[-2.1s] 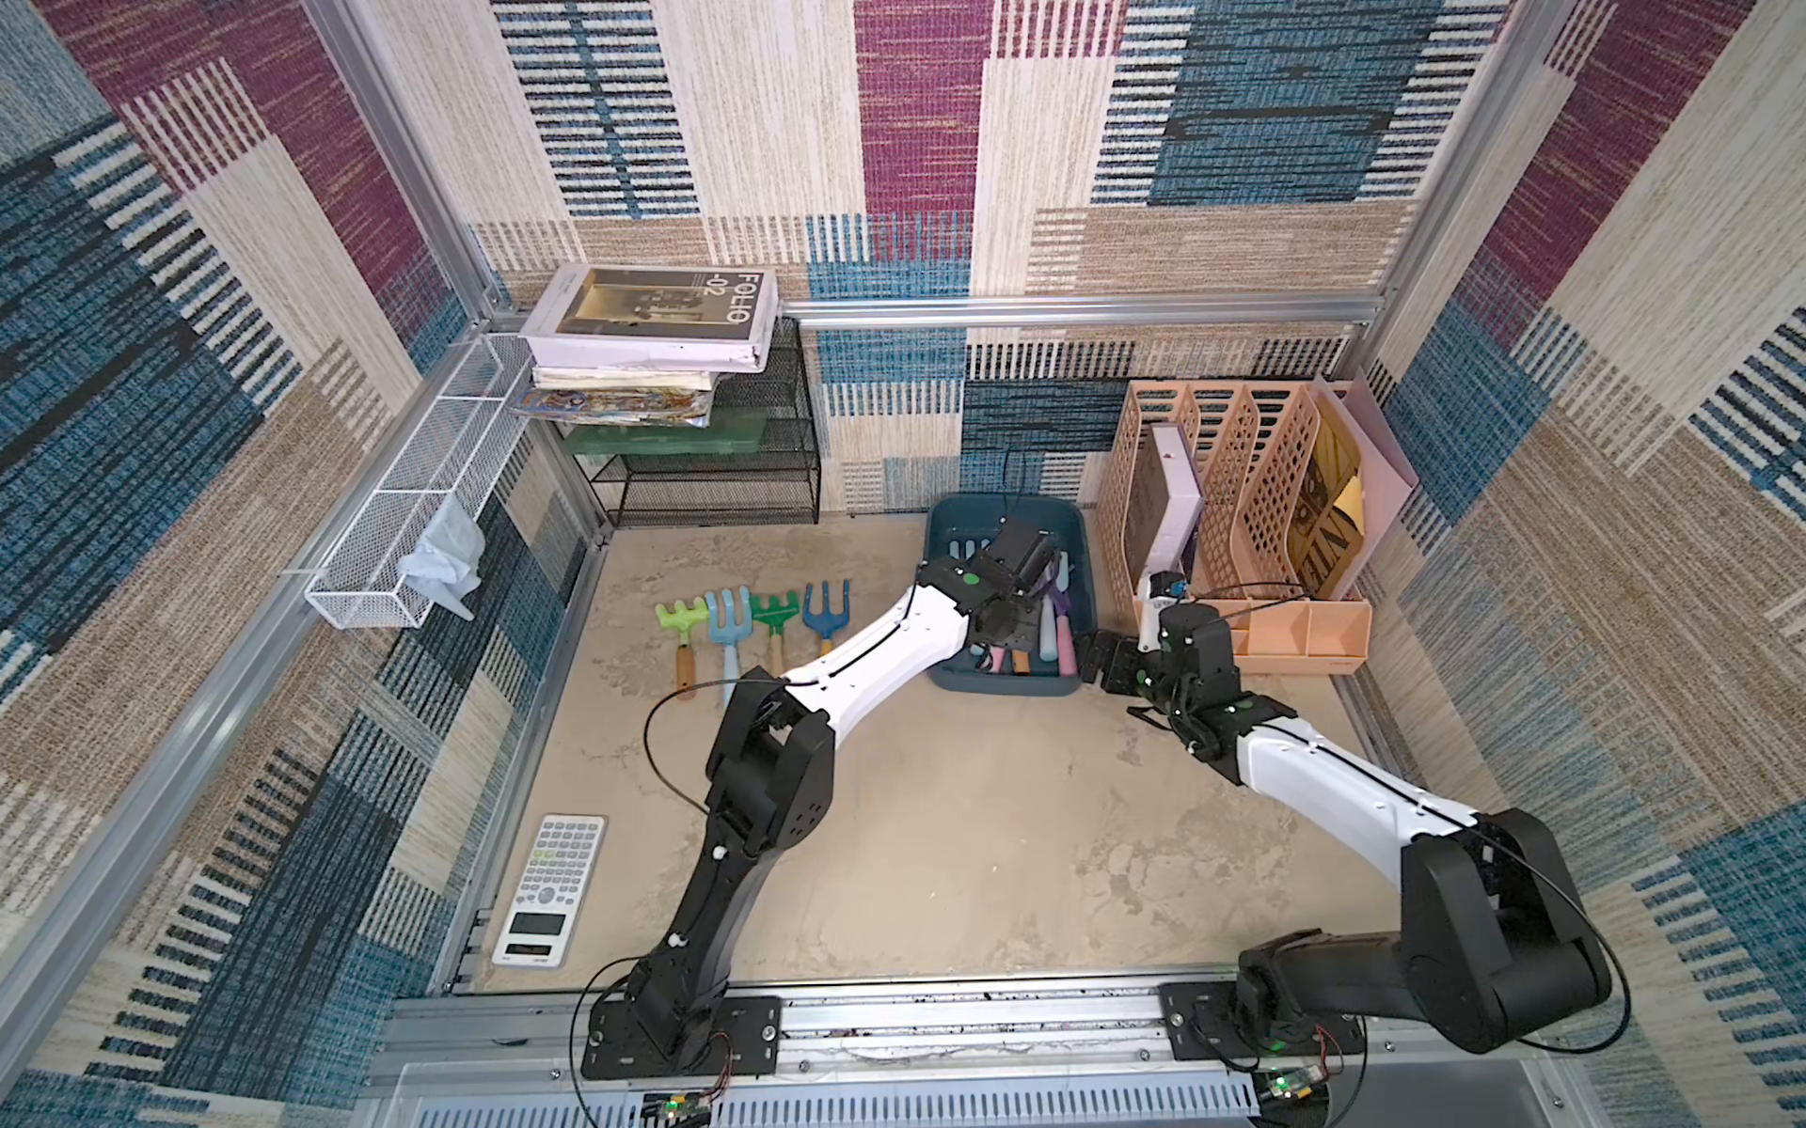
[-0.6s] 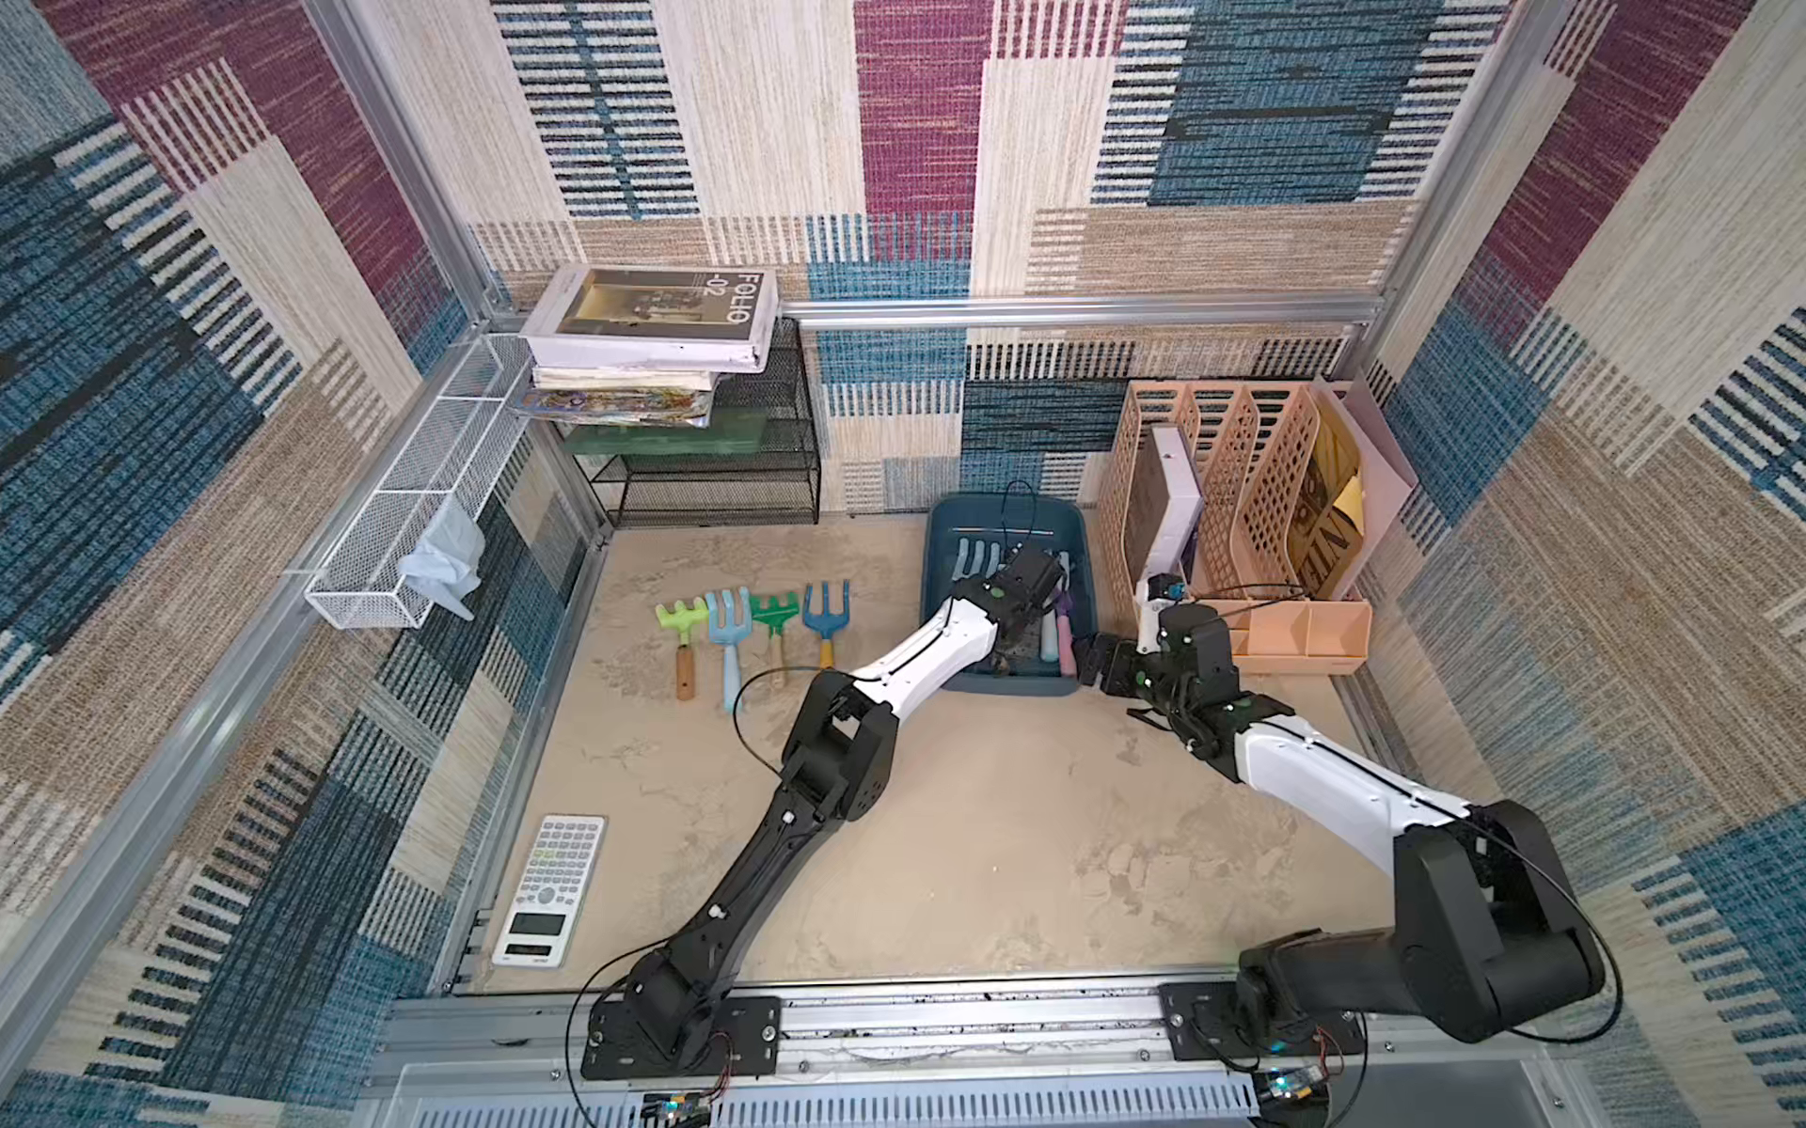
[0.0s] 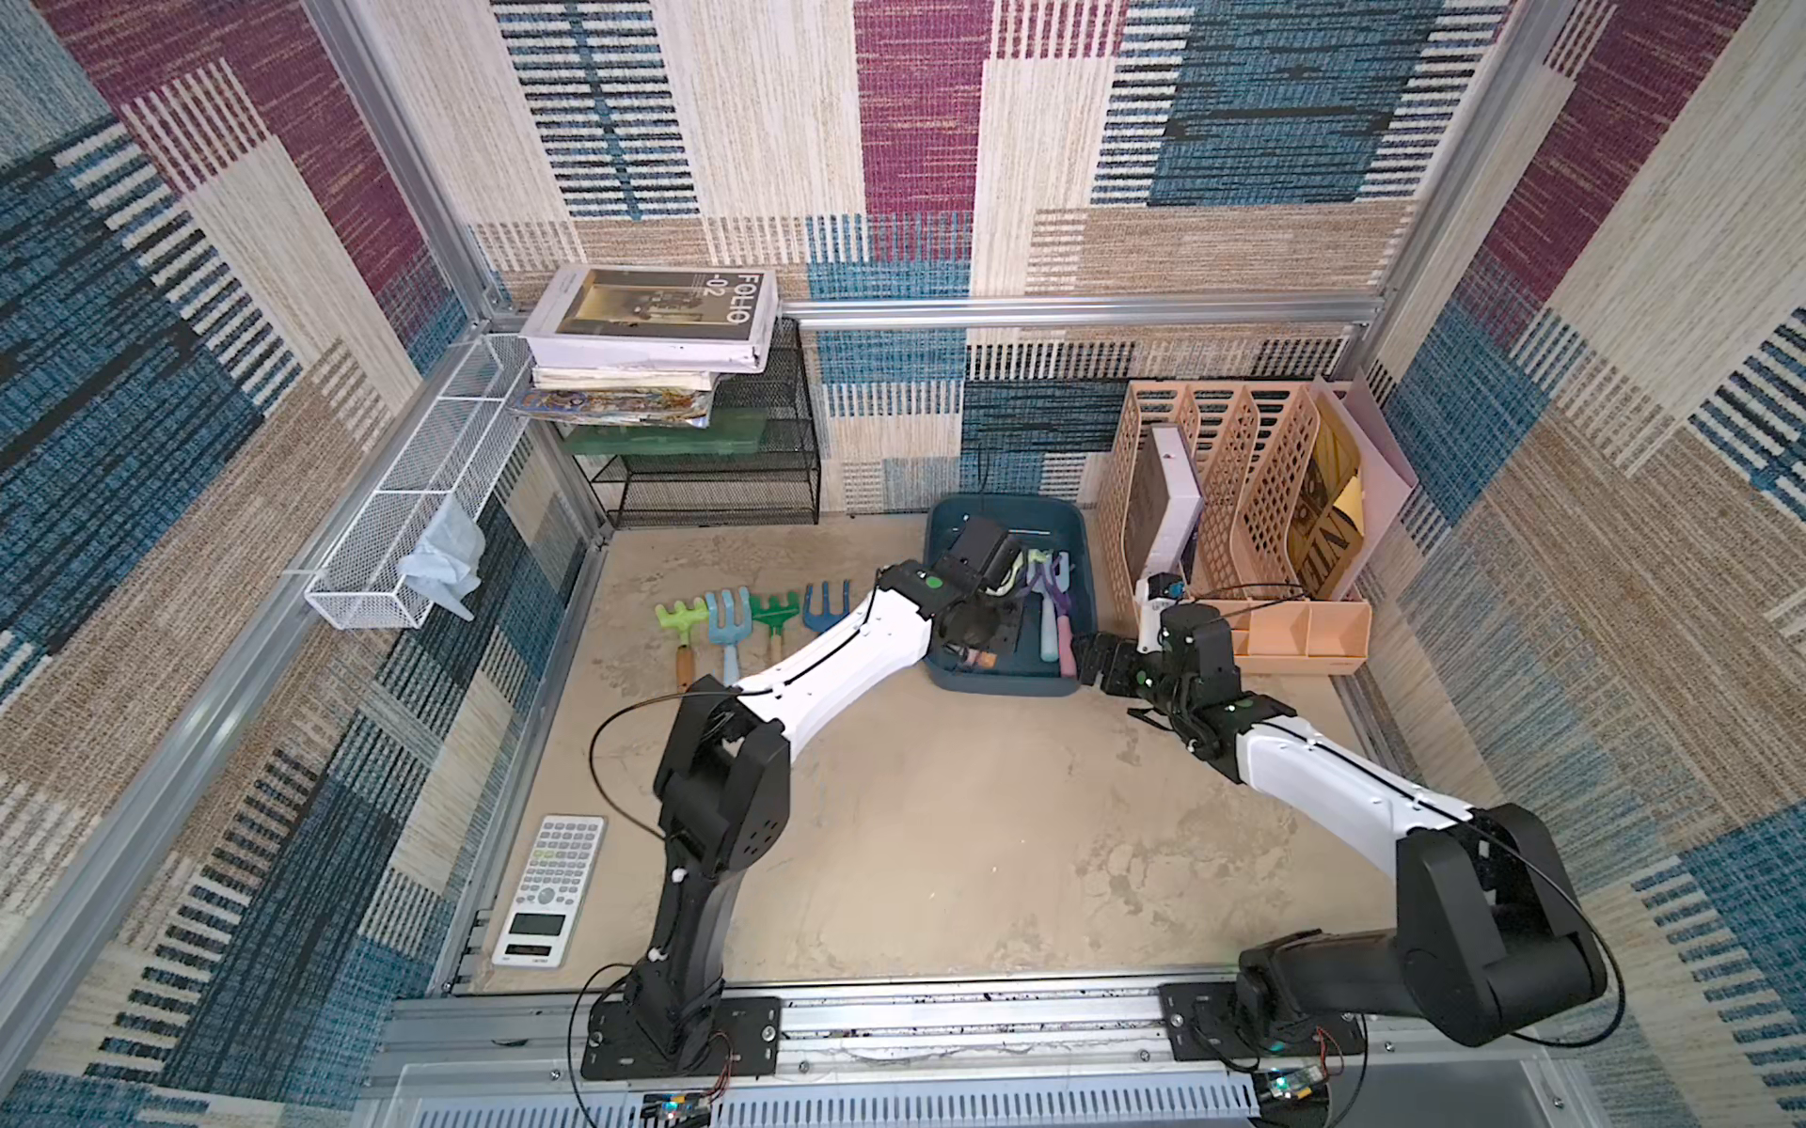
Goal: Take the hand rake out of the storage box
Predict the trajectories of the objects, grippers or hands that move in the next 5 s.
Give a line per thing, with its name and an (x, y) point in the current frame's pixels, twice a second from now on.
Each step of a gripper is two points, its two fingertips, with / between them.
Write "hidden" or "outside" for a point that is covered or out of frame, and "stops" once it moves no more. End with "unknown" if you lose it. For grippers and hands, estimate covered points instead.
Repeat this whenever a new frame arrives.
green hand rake with wooden handle: (999, 606) (909, 787) (889, 794) (870, 802) (858, 807) (856, 812) (886, 813) (906, 812) (906, 812) (904, 814) (877, 822)
robot's left gripper: (992, 628)/(1008, 631) (897, 810)/(913, 813) (844, 828)/(880, 829) (835, 787)/(881, 789) (835, 772)/(866, 778) (841, 777)/(852, 779) (902, 795)/(912, 795) (889, 790)/(916, 786) (867, 767)/(912, 773) (876, 812)/(922, 827) (875, 840)/(887, 843)
robot's right gripper: (1074, 641)/(1135, 649) (1046, 645)/(1104, 648) (1047, 645)/(1107, 647) (1051, 646)/(1112, 649) (1054, 649)/(1114, 653) (1053, 649)/(1113, 654) (1051, 651)/(1111, 655) (1049, 652)/(1108, 656) stops

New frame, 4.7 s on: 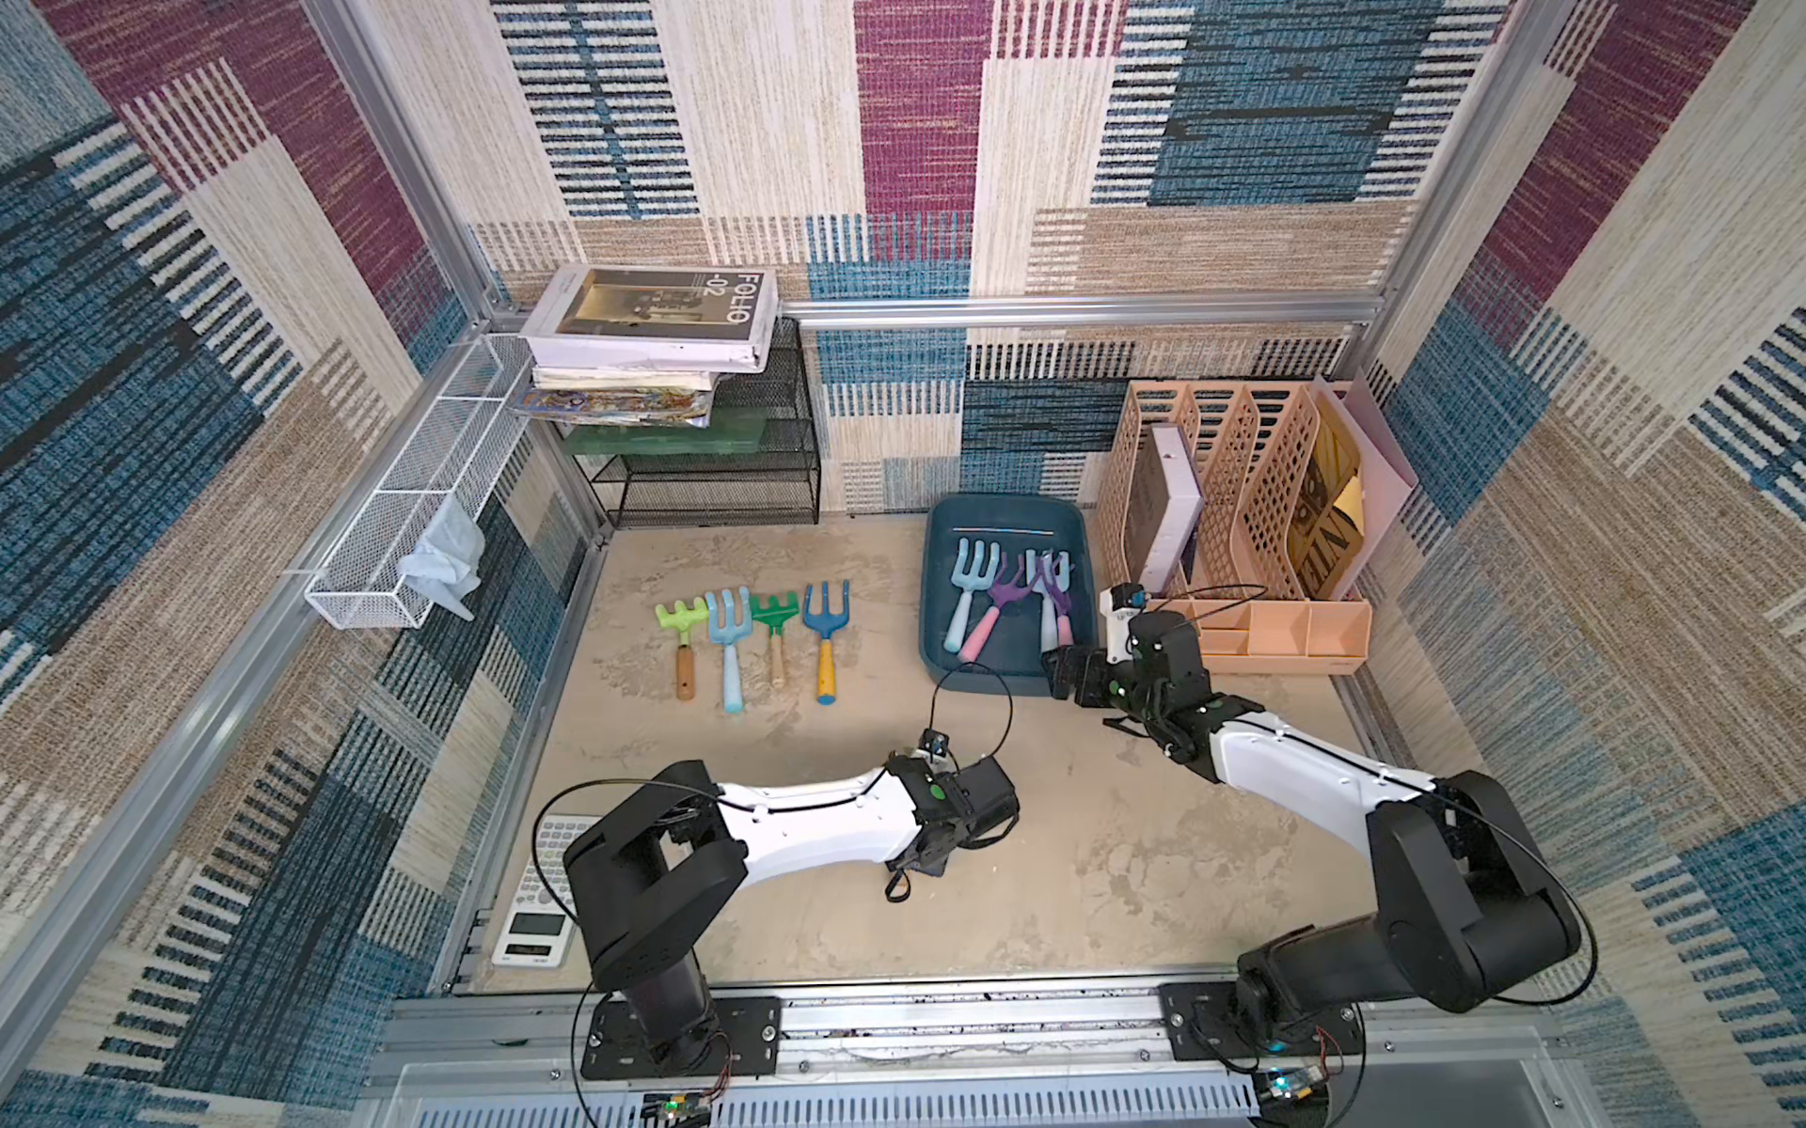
green hand rake with wooden handle: (903, 815) (863, 826) (861, 826) (861, 826) (831, 824) (808, 823) stops
robot's left gripper: (876, 825)/(914, 838) (858, 847)/(873, 849) (853, 850)/(882, 845) (828, 835)/(869, 836) (826, 850)/(840, 851) (797, 850)/(813, 850) (796, 803)/(846, 802) (962, 638)/(985, 642) (962, 608)/(988, 613) (950, 611)/(968, 613) (959, 609)/(969, 610)

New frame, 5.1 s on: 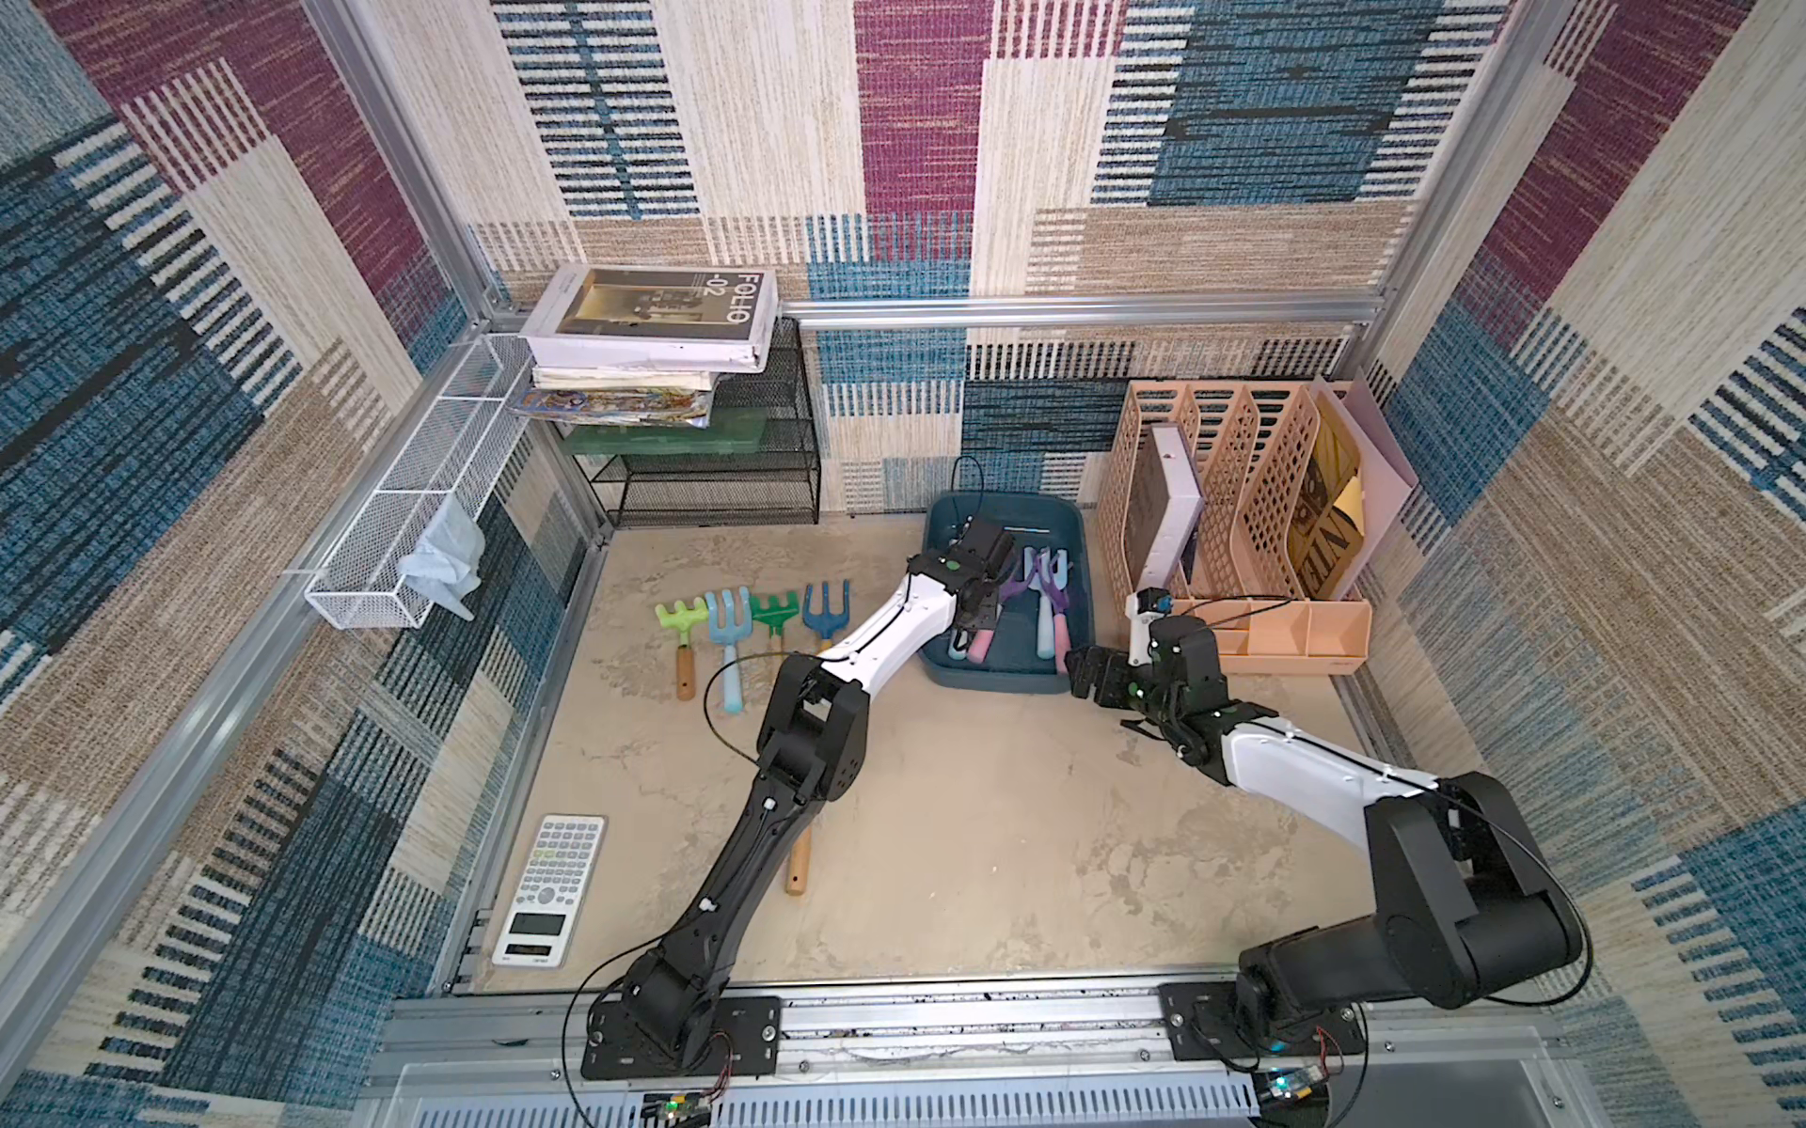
light blue hand fork: (965, 595) (957, 612) (879, 786) (873, 821) stops
purple hand rake with pink handle: (996, 606) (996, 606) (996, 606) (996, 606) (996, 606) (996, 606) (996, 606) (995, 604) (989, 597) (965, 665) (931, 810)
robot's left gripper: (962, 611)/(968, 612) (950, 618)/(963, 620) (856, 824)/(869, 825) (866, 838)/(880, 837) (861, 845)/(878, 843) (851, 782)/(900, 780) (988, 609)/(1016, 614) (980, 636)/(1009, 641) (982, 629)/(995, 631) (945, 674)/(962, 678) (910, 856)/(928, 858)

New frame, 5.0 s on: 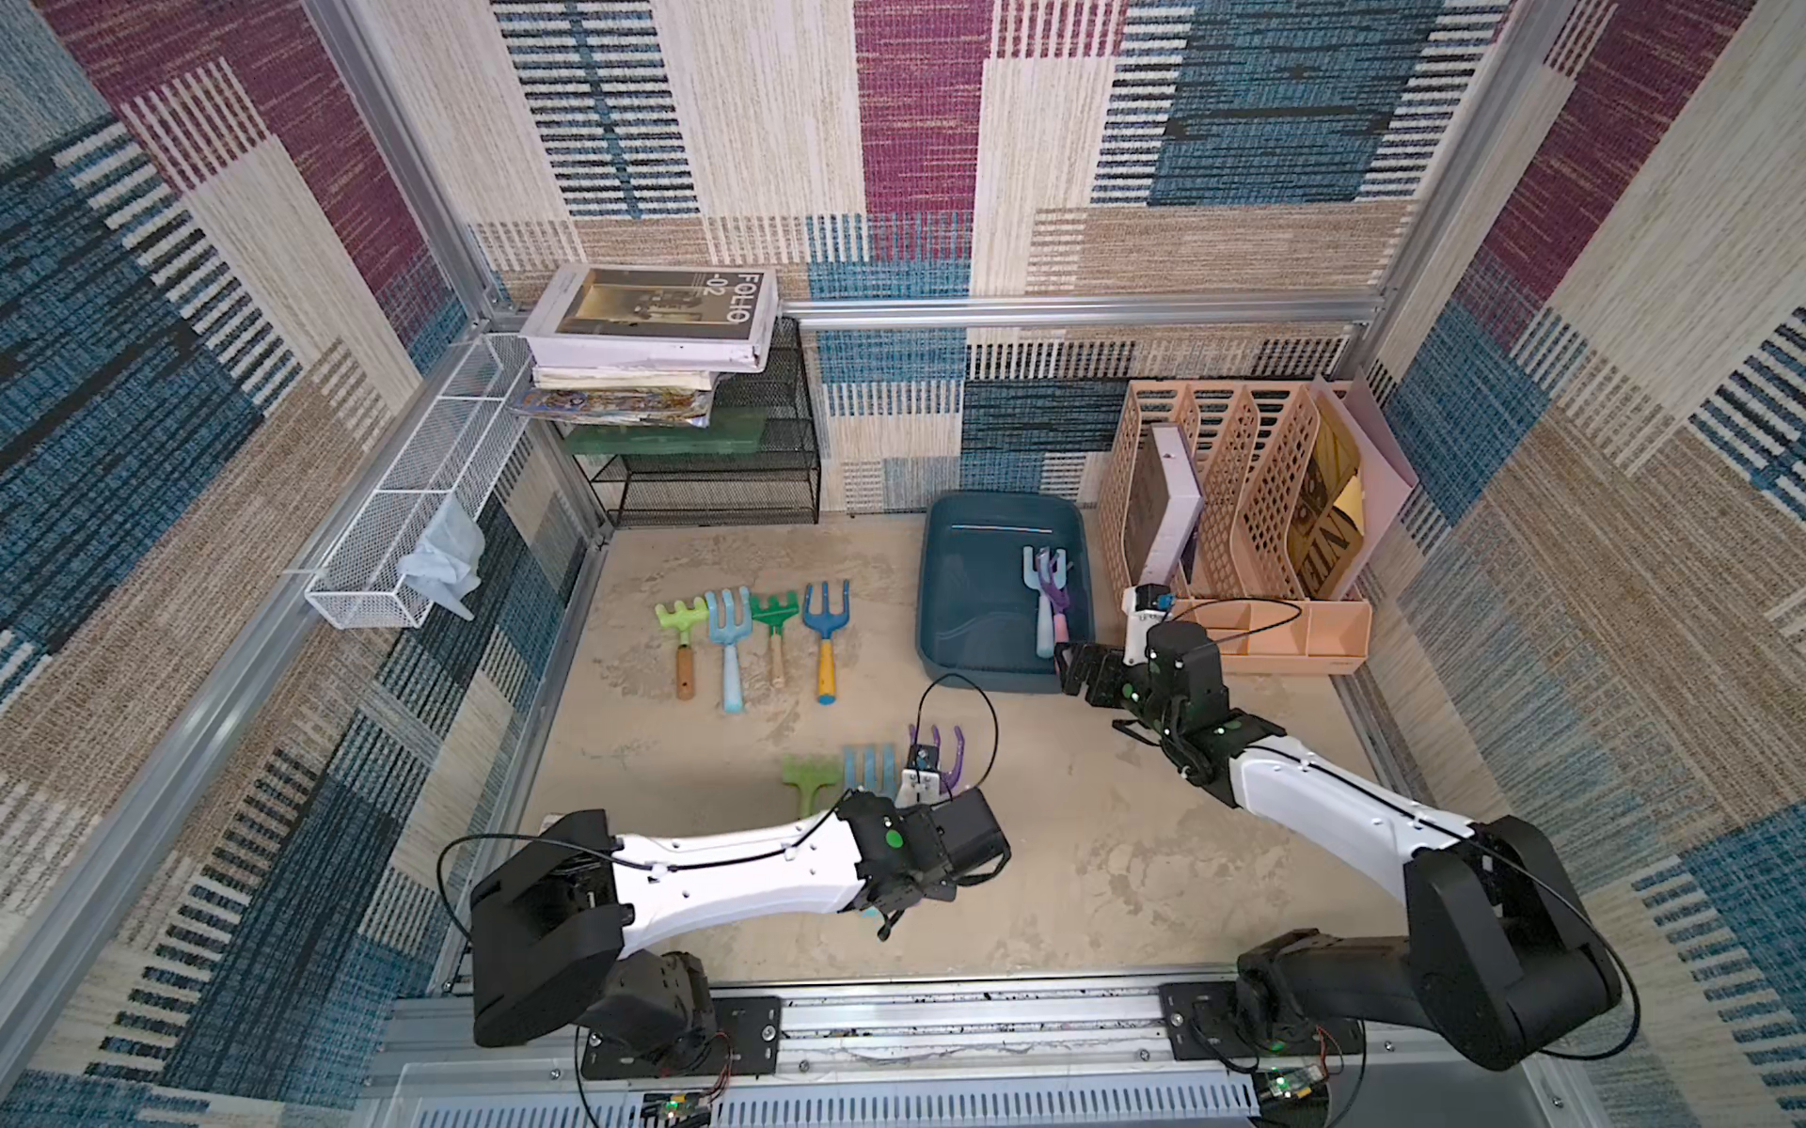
purple hand rake with pink handle: (1058, 612) (1058, 612) (1058, 612) (1058, 612) (1058, 612) (1058, 612) (1058, 612) (1053, 608) (1042, 600) (1041, 651) (1045, 757)
light blue hand fork: (1044, 603) (1044, 603) (1044, 603) (1044, 603) (1044, 603) (1044, 603) (1043, 602) (1035, 595) (1015, 593) stops
robot's left gripper: (909, 850)/(927, 853) (915, 871)/(932, 872) (916, 865)/(946, 866) (924, 863)/(943, 863) (912, 856)/(949, 854) (809, 717)/(896, 718) (732, 737)/(823, 741) (738, 739)/(822, 740) (750, 753)/(826, 746) (744, 749)/(818, 738) (740, 748)/(815, 736)
robot's right gripper: (1058, 647)/(1118, 654) (1053, 652)/(1114, 659) (1051, 655)/(1112, 662) (1049, 657)/(1111, 664) (1040, 661)/(1100, 666) (1023, 627)/(1067, 629) (1032, 617)/(1068, 617) (1035, 610)/(1055, 610) (1025, 613)/(1039, 612) (1027, 602)/(1043, 600) (1020, 758)/(1037, 753)

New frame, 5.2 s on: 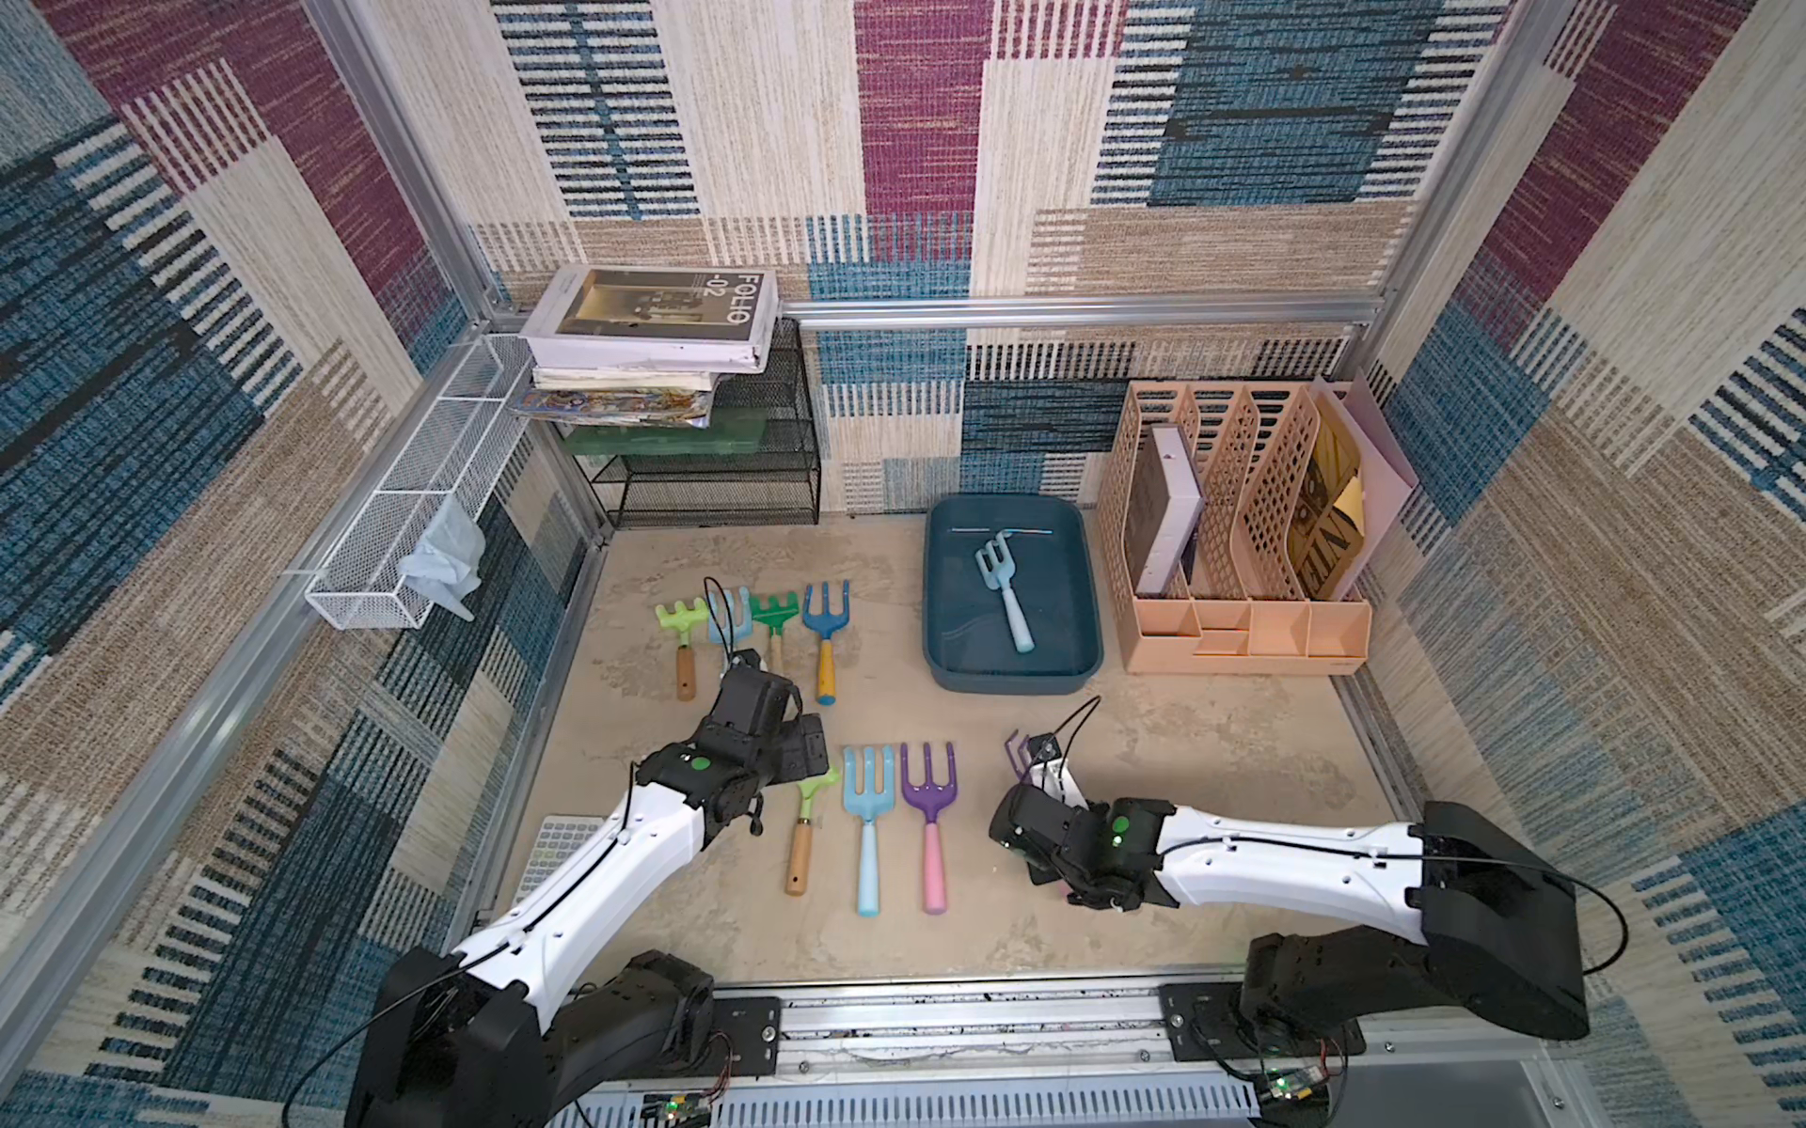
purple hand rake with pink handle: (1047, 807) (1021, 809) (1007, 813) (991, 811) stops
light blue hand fork: (1007, 592) (1009, 592) (1021, 594) (1027, 595) (1027, 595) (1027, 595) (1027, 595) (1023, 580) (1008, 668) (1032, 770) (1070, 812)
robot's left gripper: (740, 748)/(815, 735) (740, 748)/(815, 735) (739, 748)/(814, 735) (739, 748)/(814, 735) (738, 748)/(813, 735) (739, 750)/(814, 736) (738, 751)/(813, 737) (758, 740)/(830, 728) (859, 695)/(903, 690) (894, 700)/(940, 702) (841, 710)/(901, 719)
robot's right gripper: (1043, 825)/(1059, 821) (1009, 820)/(1043, 813) (1005, 826)/(1024, 823) (983, 819)/(999, 817) (973, 839)/(1002, 835) (986, 658)/(1050, 656) (1002, 608)/(1044, 606) (1017, 602)/(1026, 602) (998, 690)/(1008, 690) (1025, 780)/(1039, 778) (1072, 833)/(1090, 831)

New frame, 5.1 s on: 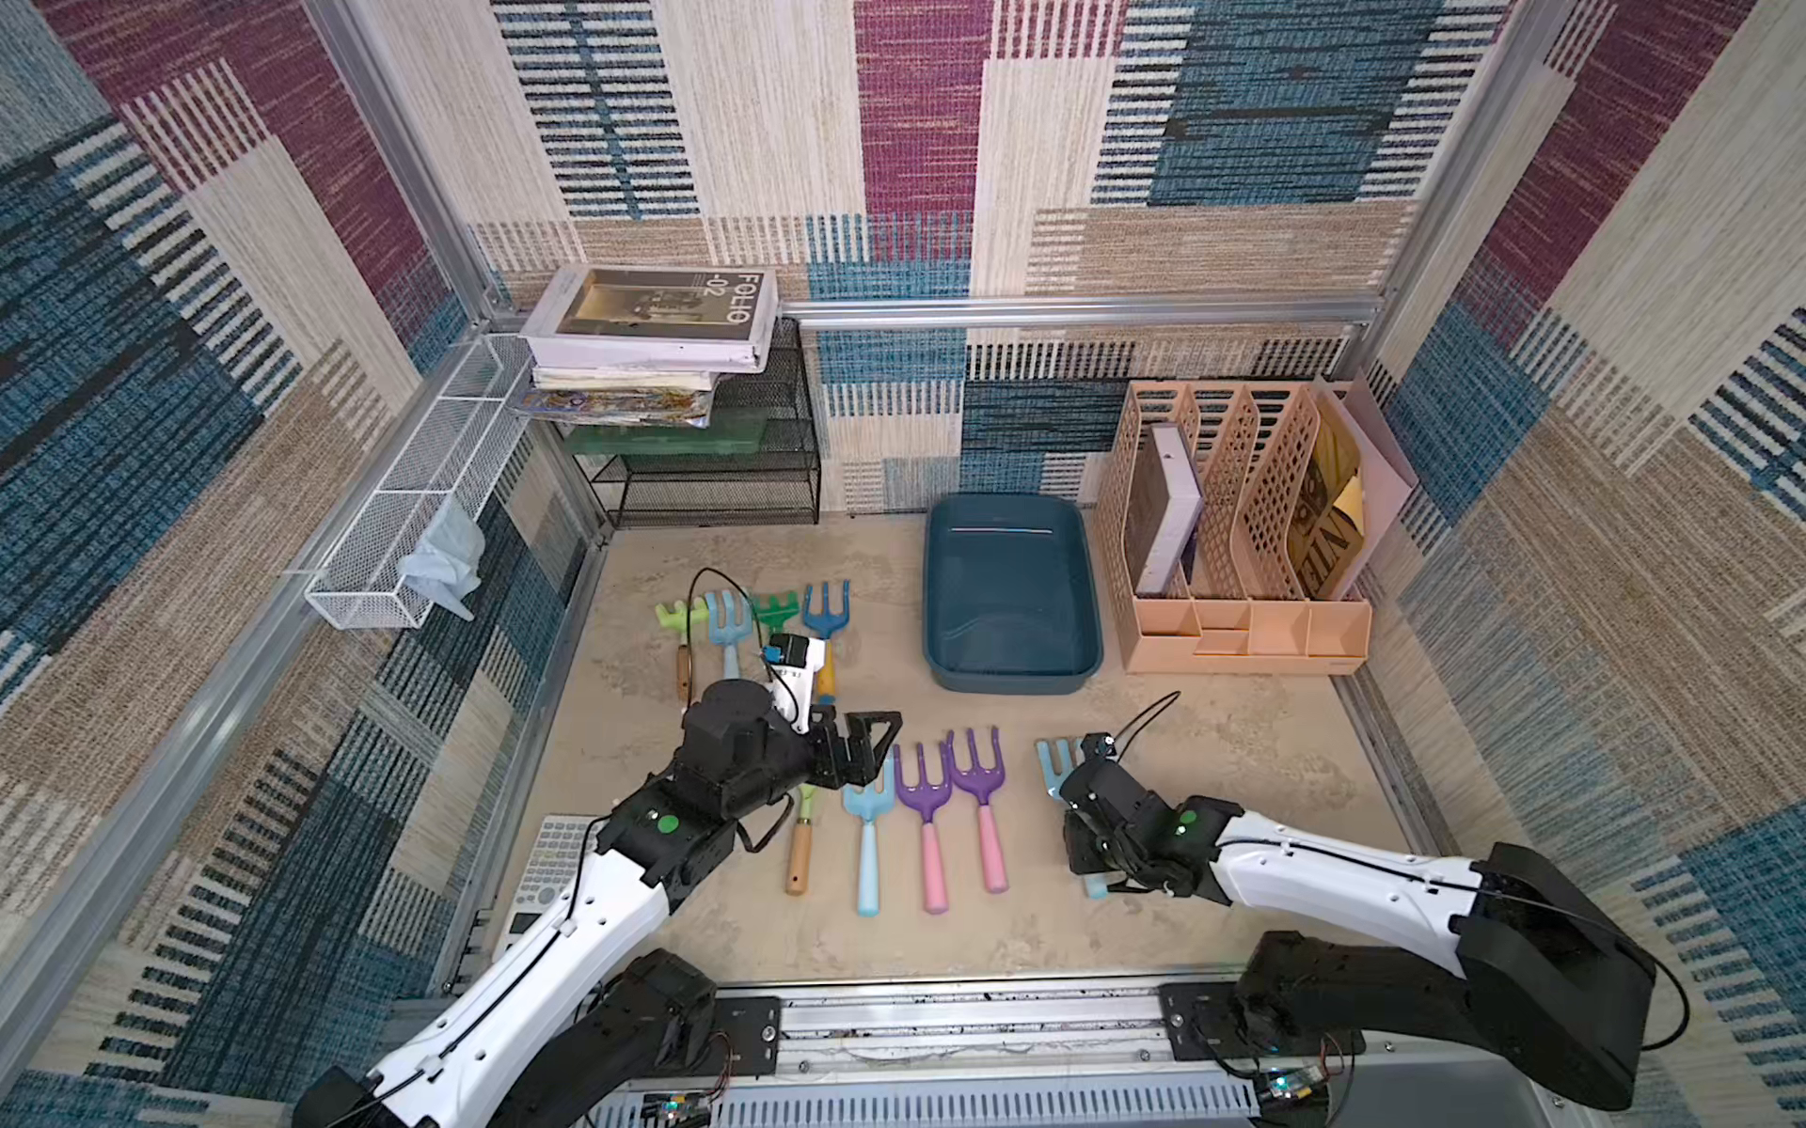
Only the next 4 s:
robot's right gripper: (1066, 834)/(1097, 830) (1030, 791)/(1104, 777) (1039, 772)/(1098, 758) (1057, 770)/(1085, 763) (1061, 765)/(1071, 762) (1056, 751)/(1061, 751) (1041, 759)/(1071, 761) (1044, 821)/(1094, 813) (1053, 825)/(1073, 822)

